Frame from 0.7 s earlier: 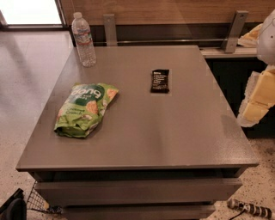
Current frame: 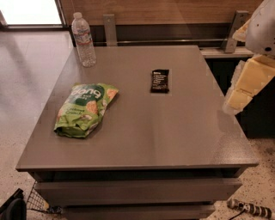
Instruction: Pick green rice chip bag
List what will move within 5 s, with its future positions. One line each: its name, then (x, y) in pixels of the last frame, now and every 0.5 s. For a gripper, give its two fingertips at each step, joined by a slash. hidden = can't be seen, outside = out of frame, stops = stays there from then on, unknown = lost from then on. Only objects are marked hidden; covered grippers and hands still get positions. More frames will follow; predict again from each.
robot gripper: (229, 111)/(234, 37) (195, 95)/(219, 41) (161, 80)/(204, 46) (134, 69)/(192, 50) (123, 68)/(183, 53) (105, 71)/(167, 60) (83, 83)/(147, 77) (70, 96)/(132, 93) (62, 109)/(118, 103) (58, 117)/(105, 109) (63, 116)/(100, 110)

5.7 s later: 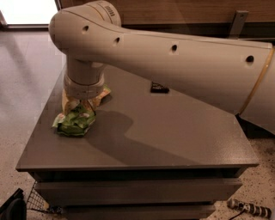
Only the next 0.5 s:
green rice chip bag: (80, 108) (87, 89)
robot gripper: (69, 115)/(92, 111) (78, 96)/(101, 92)

